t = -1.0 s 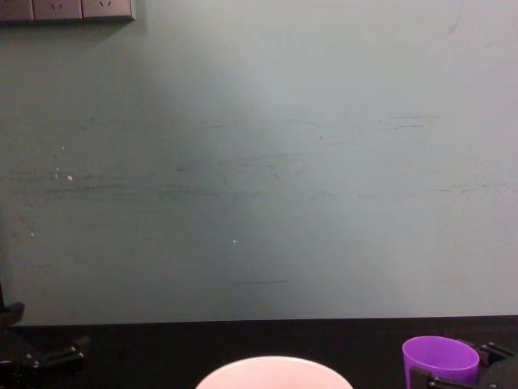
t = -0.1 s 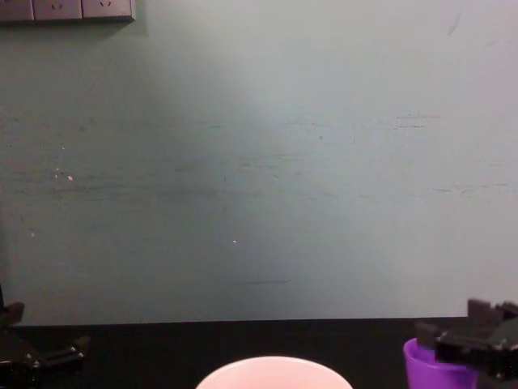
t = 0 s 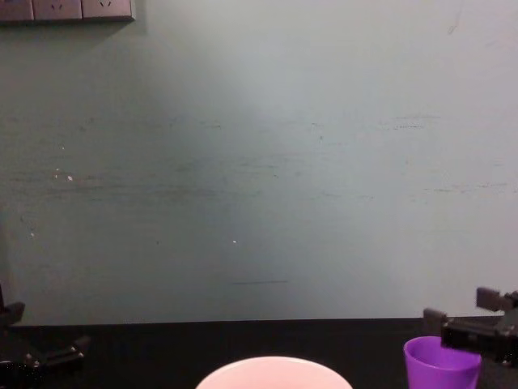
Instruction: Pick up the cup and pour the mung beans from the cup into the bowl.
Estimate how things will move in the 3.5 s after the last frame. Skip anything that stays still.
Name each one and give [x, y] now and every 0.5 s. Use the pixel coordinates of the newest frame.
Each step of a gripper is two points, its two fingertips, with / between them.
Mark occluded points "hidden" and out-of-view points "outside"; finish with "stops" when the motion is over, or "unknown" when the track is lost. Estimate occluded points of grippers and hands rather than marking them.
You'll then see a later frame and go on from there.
robot's right gripper: [425, 323]/[475, 299] [492, 280]/outside outside outside stops

